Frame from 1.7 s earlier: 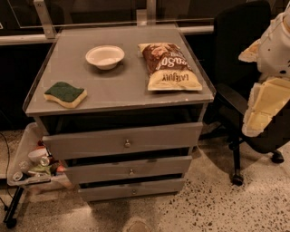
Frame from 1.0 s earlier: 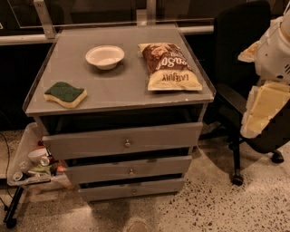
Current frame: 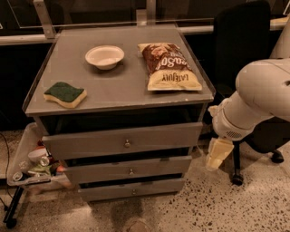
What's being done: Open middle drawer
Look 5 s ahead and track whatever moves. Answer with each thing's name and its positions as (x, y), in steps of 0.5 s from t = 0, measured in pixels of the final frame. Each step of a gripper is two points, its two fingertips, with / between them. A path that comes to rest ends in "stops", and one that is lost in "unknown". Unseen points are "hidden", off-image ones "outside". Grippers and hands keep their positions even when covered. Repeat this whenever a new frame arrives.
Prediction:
robot gripper: (209, 109)/(211, 169) (202, 120)/(204, 179) (188, 140)/(188, 196) (182, 147)/(183, 200) (176, 152)/(176, 203) (171, 155)/(168, 203) (169, 157)/(165, 202) (169, 158)/(165, 201) (169, 157)/(165, 198) (169, 155)/(164, 195) (167, 155)/(162, 192)

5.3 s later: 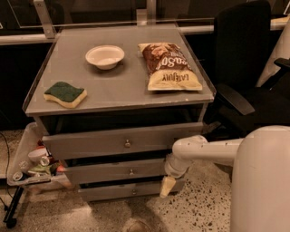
gray drawer with round knob: (129, 166) (129, 169) (129, 173) (129, 174) (129, 174) (129, 174) (129, 174) (129, 174) (129, 175) (128, 179) (128, 182)
robot gripper: (167, 157)/(163, 197) (169, 162)/(167, 204) (177, 170)/(176, 219) (182, 176)/(180, 226) (176, 171)/(174, 221) (168, 163)/(165, 209) (163, 159)/(160, 203) (163, 163)/(162, 207) (164, 166)/(163, 211) (169, 172)/(171, 217) (177, 178)/(178, 224)

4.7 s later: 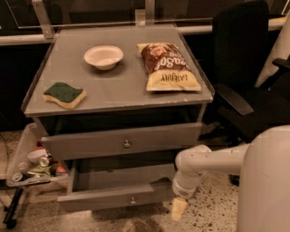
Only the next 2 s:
gray drawer with round knob: (128, 181) (129, 183) (129, 185) stops
robot gripper: (174, 175)/(176, 220) (179, 180)/(180, 226) (182, 183)/(181, 230) stops

